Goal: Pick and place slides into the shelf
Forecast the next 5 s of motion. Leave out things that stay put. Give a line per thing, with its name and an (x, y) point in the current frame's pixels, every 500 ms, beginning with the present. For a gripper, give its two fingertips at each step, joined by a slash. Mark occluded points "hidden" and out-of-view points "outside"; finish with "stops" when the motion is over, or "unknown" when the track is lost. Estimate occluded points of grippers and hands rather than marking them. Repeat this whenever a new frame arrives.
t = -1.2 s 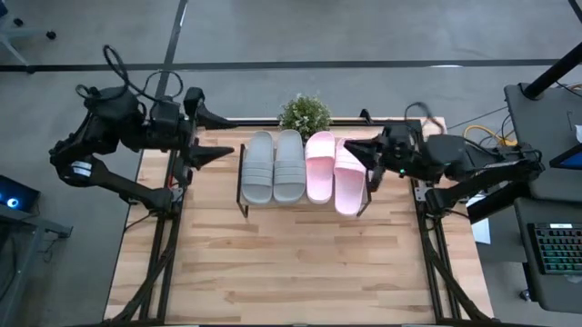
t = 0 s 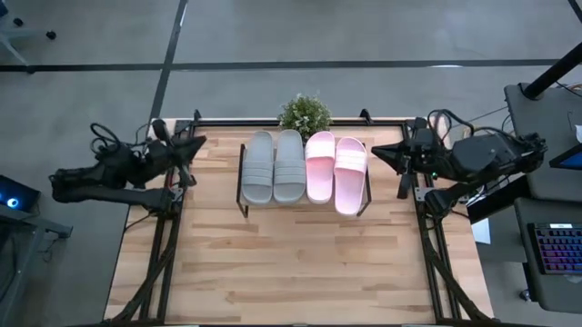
robot's left gripper: (212, 139)/(212, 139) (186, 151)/(186, 151) (209, 179)/(209, 179) (223, 192)/(223, 192) (228, 197)/(228, 197) (230, 201)/(230, 201) stops
robot's right gripper: (372, 149)/(372, 149) (370, 149)/(370, 149) (370, 149)/(370, 149) (368, 153)/(368, 153) (361, 162)/(361, 162) (357, 161)/(357, 161) (340, 154)/(340, 154) (385, 123)/(385, 123) (403, 152)/(403, 152) (391, 175)/(391, 175) (375, 185)/(375, 185)

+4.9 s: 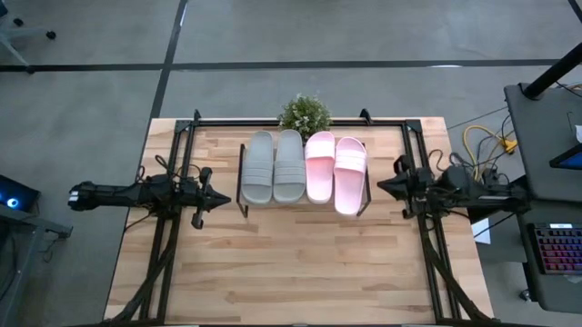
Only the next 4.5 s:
robot's right gripper: (378, 183)/(378, 183) (372, 187)/(372, 187) (368, 190)/(368, 190) stops

